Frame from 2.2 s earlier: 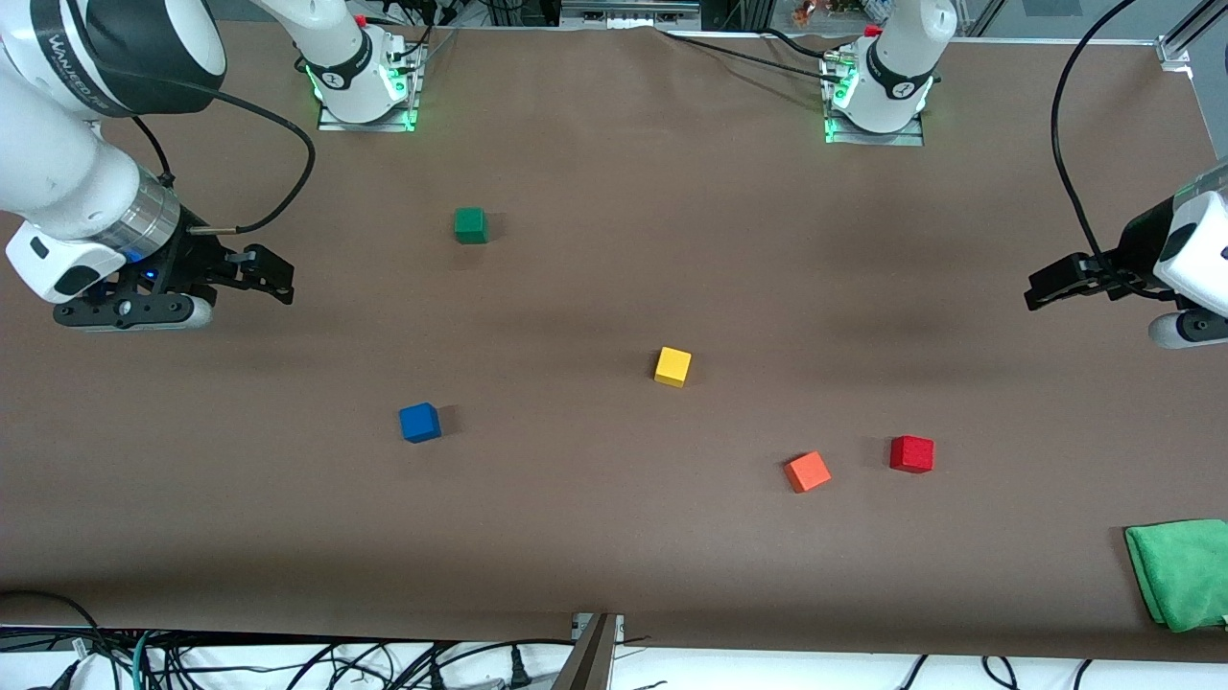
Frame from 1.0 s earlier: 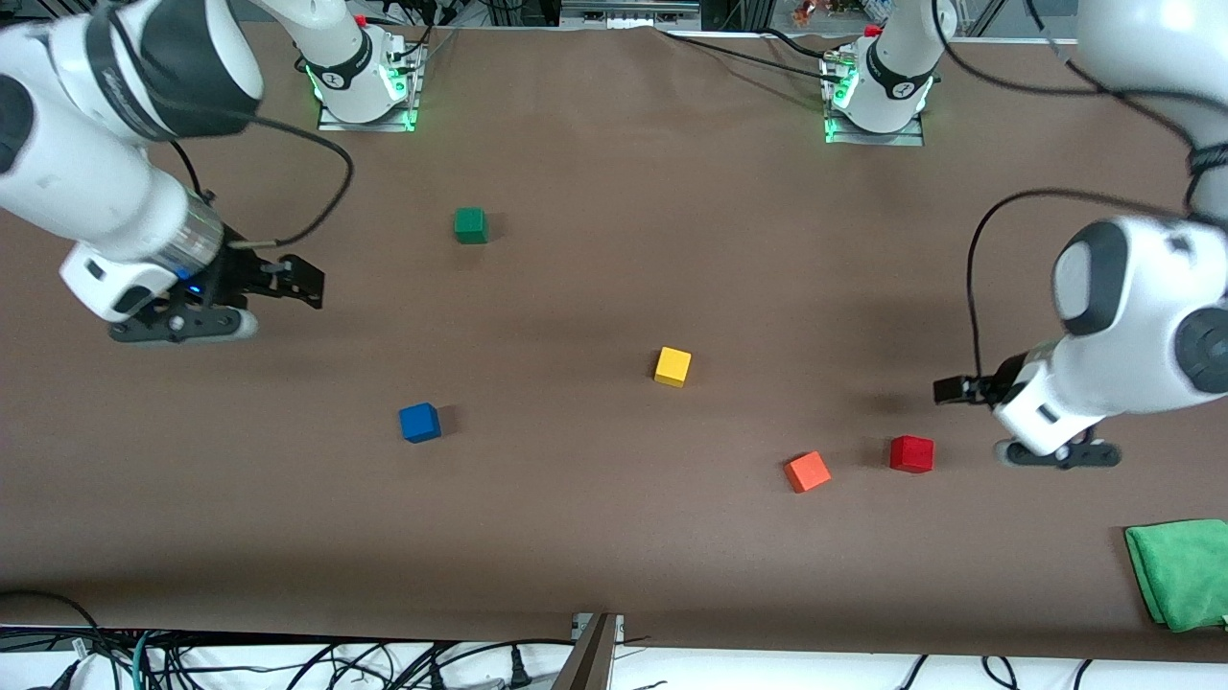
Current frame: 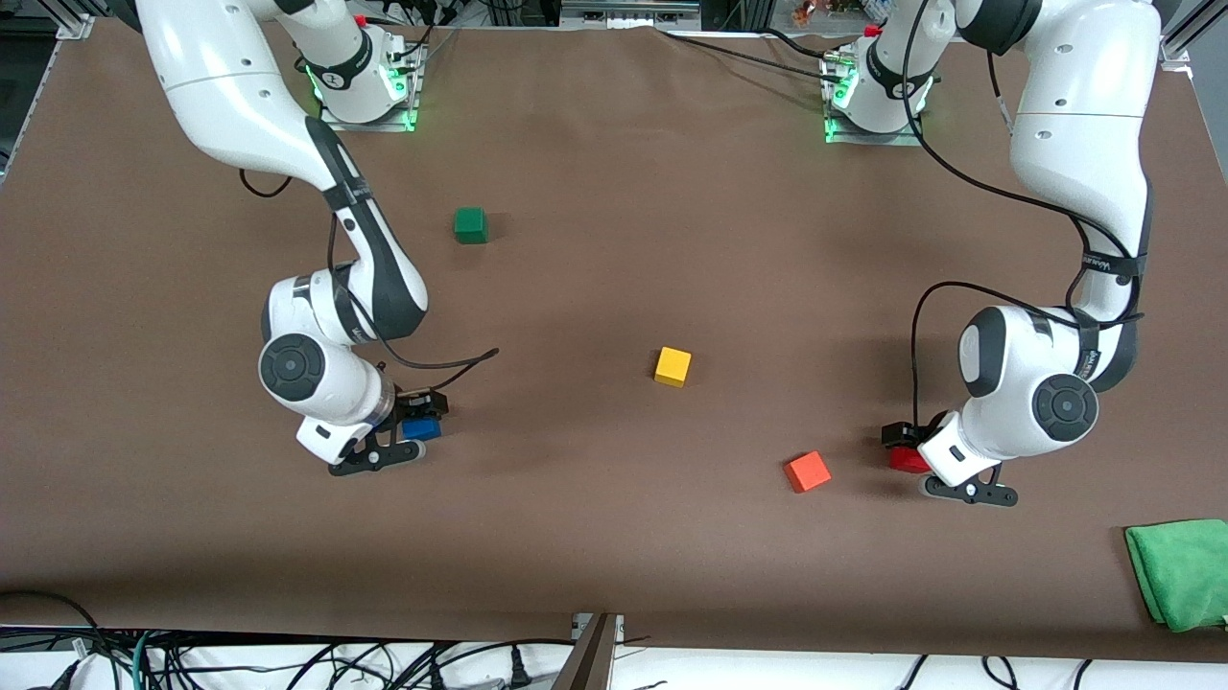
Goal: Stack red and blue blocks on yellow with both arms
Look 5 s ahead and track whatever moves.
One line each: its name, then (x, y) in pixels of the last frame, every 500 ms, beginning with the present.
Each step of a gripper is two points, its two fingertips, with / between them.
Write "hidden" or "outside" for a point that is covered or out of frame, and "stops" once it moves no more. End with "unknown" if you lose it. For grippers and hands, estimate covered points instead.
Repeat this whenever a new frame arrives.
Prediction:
blue block: (418, 422) (407, 411) (397, 400) (389, 389) (396, 374) (404, 360) (411, 350) (419, 348) (428, 346) (451, 340) (472, 335)
red block: (909, 454) (878, 450) (846, 445) (811, 436) (762, 408) (714, 379) (680, 360) stops
robot's left gripper: (888, 445)/(941, 453) (893, 451)/(928, 456) (885, 454)/(916, 460) (793, 424)/(823, 437) (676, 367)/(706, 379) (663, 352)/(691, 366) stops
robot's right gripper: (380, 426)/(432, 415) (392, 427)/(435, 418) (397, 418)/(426, 412) (358, 384)/(393, 376) (355, 357)/(392, 351) (383, 350)/(420, 346) (389, 349)/(426, 346) (401, 346)/(438, 343) (405, 344)/(442, 342) (416, 340)/(453, 339) (459, 327)/(496, 328)

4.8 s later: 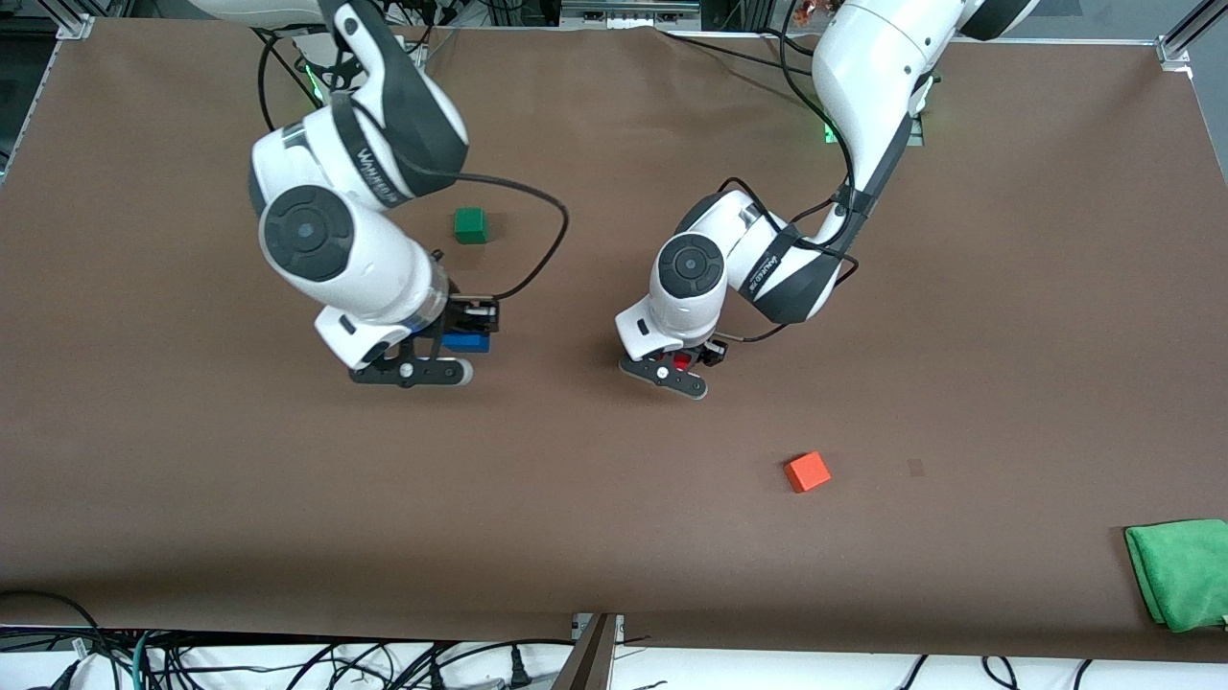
blue block: (466, 335) (484, 334) (499, 332) (516, 330) (563, 332) (616, 334) (668, 337) (677, 349) stops
robot's left gripper: (661, 349)/(690, 360) (659, 352)/(688, 362) (659, 352)/(688, 362) (655, 353)/(701, 369) (732, 398)/(794, 408) (927, 383)/(1001, 384) (1061, 310)/(1140, 307) stops
robot's right gripper: (445, 330)/(482, 331) (465, 329)/(501, 330) (478, 325)/(514, 329) (498, 323)/(534, 327) (545, 315)/(580, 321) (630, 318)/(662, 328) (657, 327)/(687, 337) (662, 341)/(691, 350) (662, 343)/(692, 352) (657, 344)/(694, 355) (646, 336)/(698, 352)

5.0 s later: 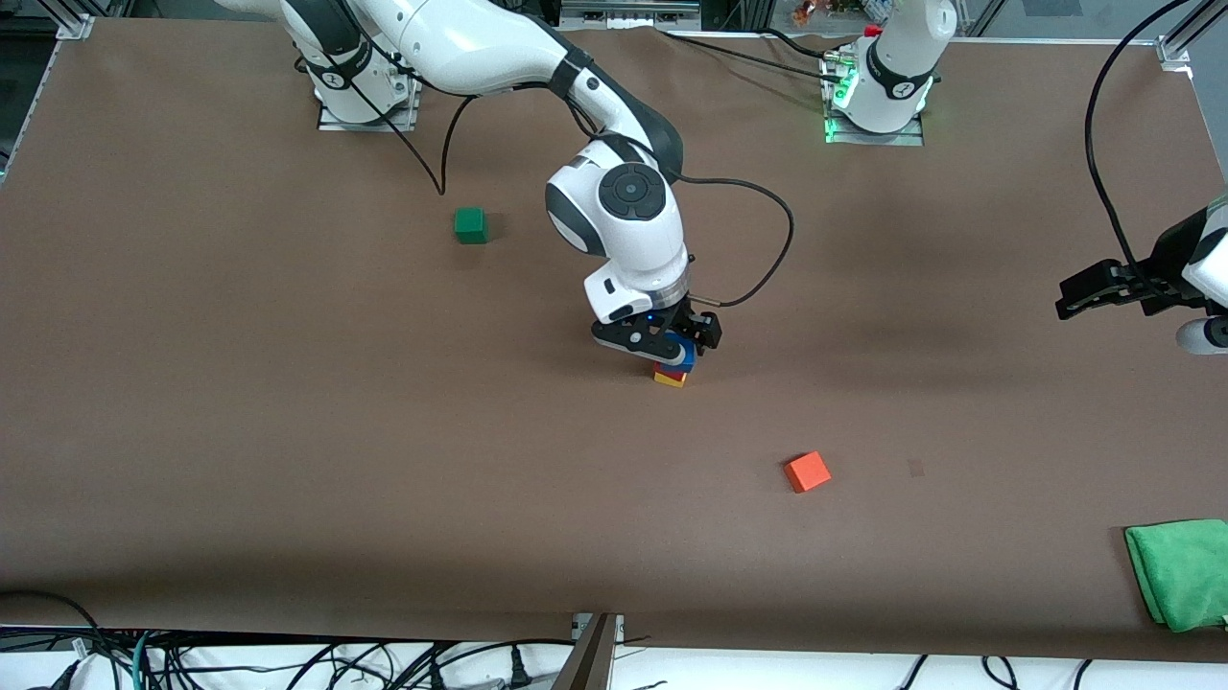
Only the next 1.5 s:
robot's right gripper: (646, 337)/(698, 352) (544, 336)/(604, 354) (352, 320)/(420, 325) (255, 212)/(326, 210)

